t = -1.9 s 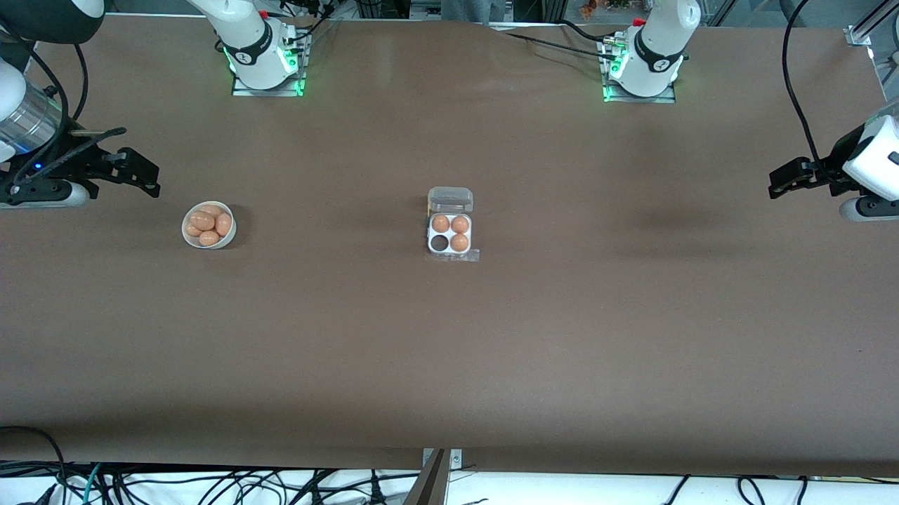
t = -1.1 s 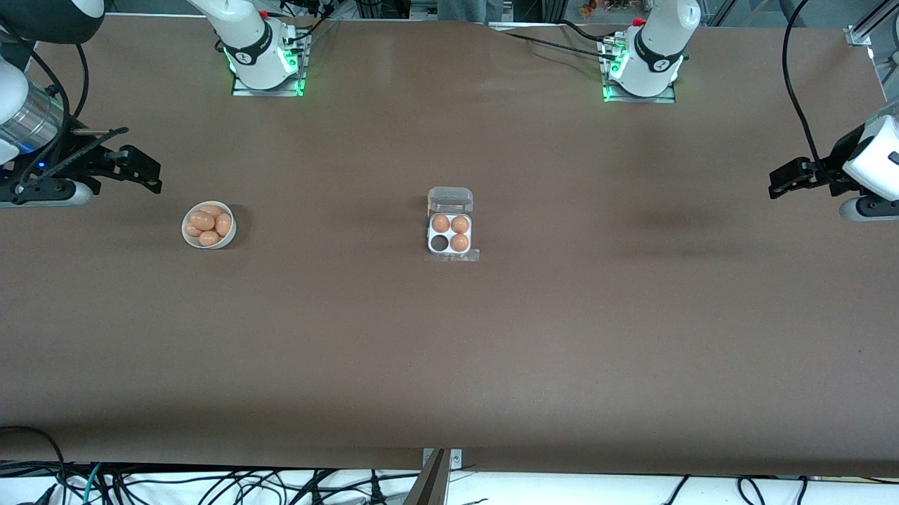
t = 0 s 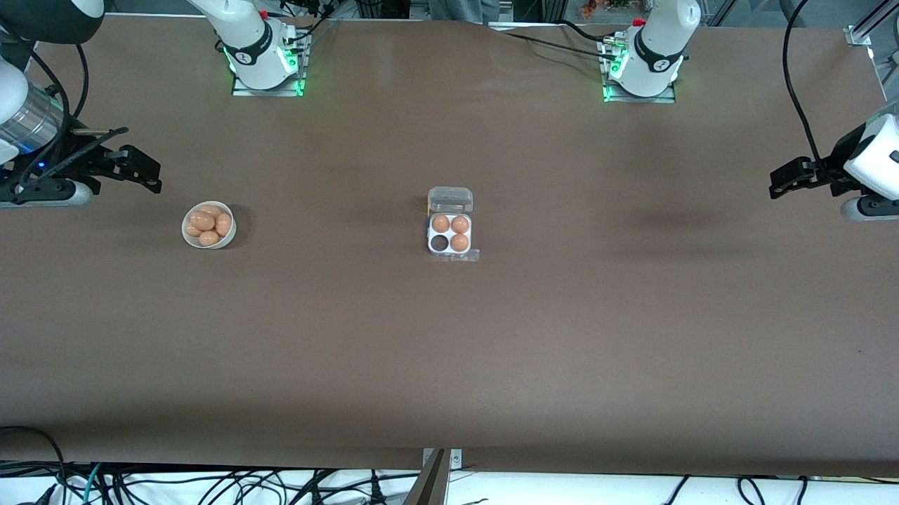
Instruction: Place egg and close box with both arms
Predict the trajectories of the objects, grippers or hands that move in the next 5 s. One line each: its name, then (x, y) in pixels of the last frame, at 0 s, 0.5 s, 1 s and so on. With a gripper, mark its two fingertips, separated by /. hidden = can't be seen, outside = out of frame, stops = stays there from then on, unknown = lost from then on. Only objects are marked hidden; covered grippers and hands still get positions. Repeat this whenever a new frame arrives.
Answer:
robot's right gripper: (101, 189)/(156, 188) (101, 189)/(156, 188) (101, 189)/(157, 188) (121, 195)/(173, 195) (156, 221)/(200, 222) (167, 222)/(206, 225) (178, 220)/(214, 224) (184, 221)/(220, 224) (190, 223)/(219, 225) stops

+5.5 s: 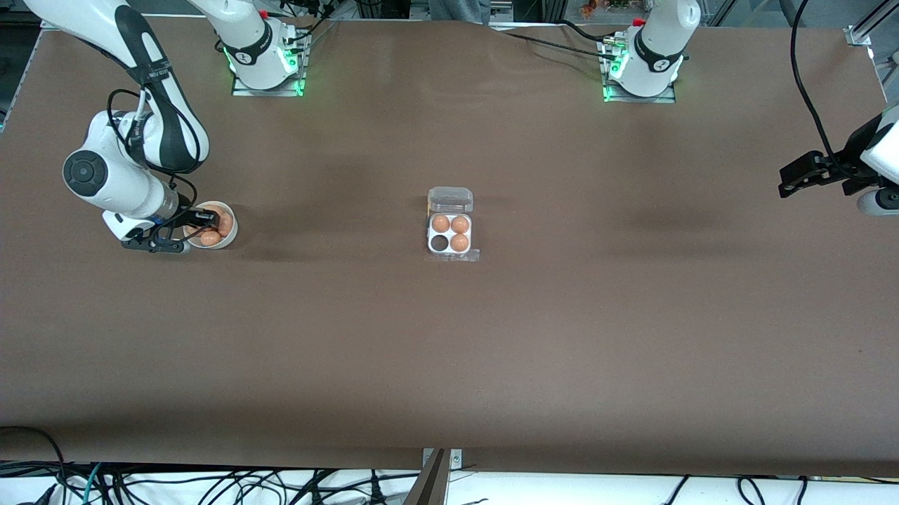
brown egg: (202, 220) (212, 220) (221, 220) (287, 222) (356, 223) (404, 227) (421, 234) (438, 240) stops
robot's left gripper: (783, 192)/(843, 189) (784, 192)/(843, 189) (783, 193)/(842, 190) (783, 193)/(842, 190) (784, 193)/(843, 190) (785, 193)/(844, 189) (785, 193)/(844, 189) (785, 193)/(844, 189) (784, 193)/(843, 190) (747, 195)/(800, 195) (662, 194)/(702, 196)
robot's right gripper: (196, 224)/(214, 225) (192, 223)/(210, 224) (212, 227)/(231, 230) (287, 228)/(306, 234) (355, 224)/(373, 233) (400, 227)/(416, 237) (419, 227)/(434, 238) (426, 225)/(441, 235) (431, 230)/(447, 240) (431, 234)/(446, 244) (426, 234)/(456, 253)

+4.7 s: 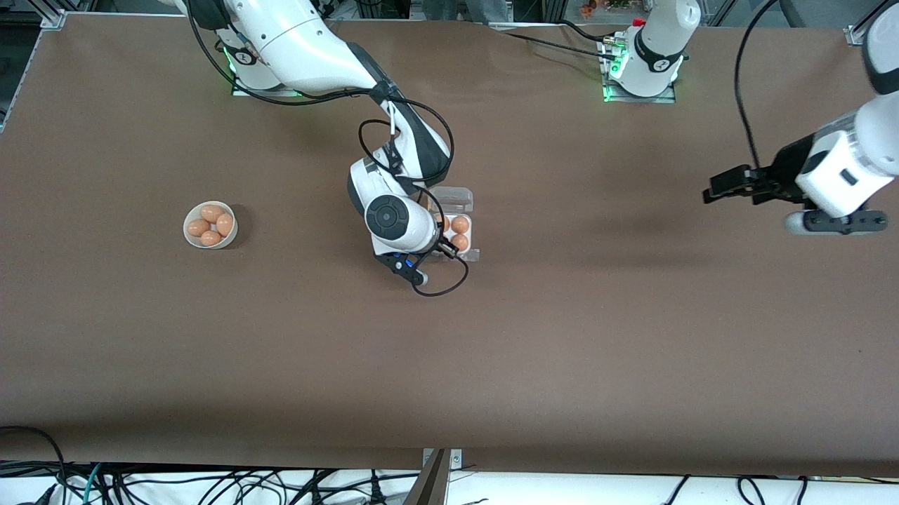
robot's left gripper: (708, 197)/(753, 198) (636, 184)/(658, 186) (566, 162)/(572, 163) (519, 150)/(524, 151) (484, 155)/(485, 155) (465, 155)/(465, 155) (451, 169)/(452, 169) (455, 202)/(457, 202) (513, 248)/(539, 243) (585, 285)/(630, 276) (643, 308)/(691, 298)
robot's right gripper: (429, 234)/(448, 247) (425, 239)/(455, 259) (393, 265)/(428, 279) (328, 272)/(368, 281) (258, 267)/(304, 270) (148, 221)/(202, 221) (102, 191)/(158, 189) (113, 195)/(167, 193) stops

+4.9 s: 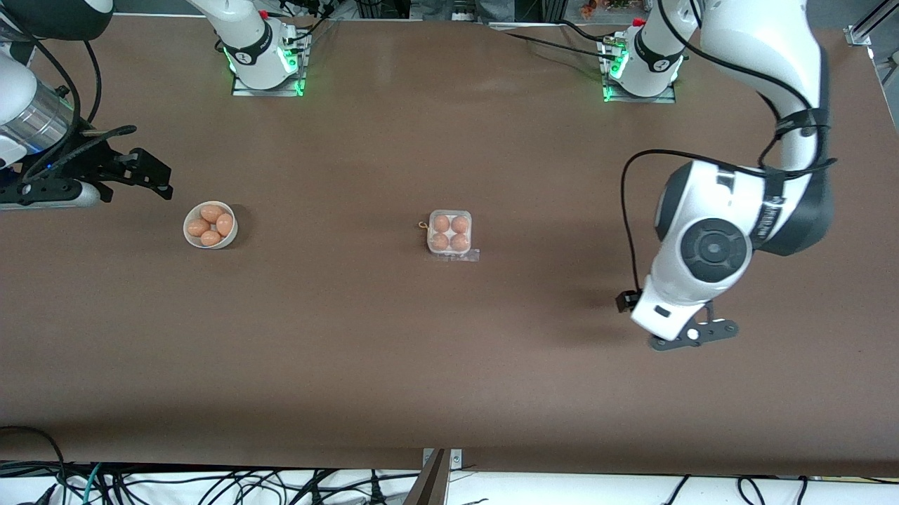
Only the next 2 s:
robot's left gripper: (631, 305)/(678, 295) (720, 295)/(777, 291) (771, 235)/(833, 235) (775, 196)/(835, 199) (762, 183)/(819, 187)

